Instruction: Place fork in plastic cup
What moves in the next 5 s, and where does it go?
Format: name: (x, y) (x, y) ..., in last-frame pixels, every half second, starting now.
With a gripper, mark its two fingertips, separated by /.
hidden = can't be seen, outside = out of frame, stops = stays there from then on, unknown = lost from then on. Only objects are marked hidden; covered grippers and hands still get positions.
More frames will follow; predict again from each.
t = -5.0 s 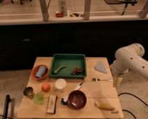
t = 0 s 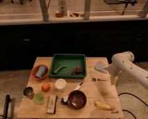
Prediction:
robot's right gripper: (112, 84)/(105, 71) (112, 84)/(104, 71) (111, 85)/(104, 72) (111, 85)/(104, 72) (110, 86)/(103, 73) (110, 86)/(103, 74) (110, 87)/(103, 74) (108, 87)/(102, 75) (106, 88)/(100, 75) (103, 85)/(100, 80) (102, 82)/(101, 82)

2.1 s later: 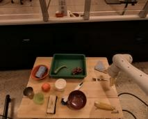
metal fork: (102, 80) (102, 80) (102, 80) (102, 80) (102, 80) (102, 80) (103, 81) (101, 80) (99, 80) (97, 79) (95, 79)
robot's right gripper: (110, 86)/(103, 73) (111, 86)/(104, 74) (110, 87)/(103, 74) (108, 87)/(101, 75) (106, 87)/(100, 76) (102, 85)/(100, 80) (102, 82)/(101, 82) (101, 82)/(101, 81) (102, 80)/(101, 79) (103, 78)/(102, 78) (102, 77)/(102, 77)

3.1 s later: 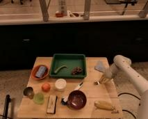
metal fork: (103, 81) (101, 80) (99, 80) (96, 79) (94, 78) (92, 78) (90, 77) (87, 77) (85, 76) (83, 75) (81, 75)
robot's right gripper: (102, 82)/(101, 82) (102, 81)/(101, 81) (102, 79)/(102, 79) (103, 78)/(102, 77) (102, 77)/(101, 76) (99, 78)/(99, 77) (95, 77)/(95, 77) (89, 77)/(89, 76) (85, 78)/(84, 77) (81, 78)/(80, 77) (76, 79)/(75, 78)

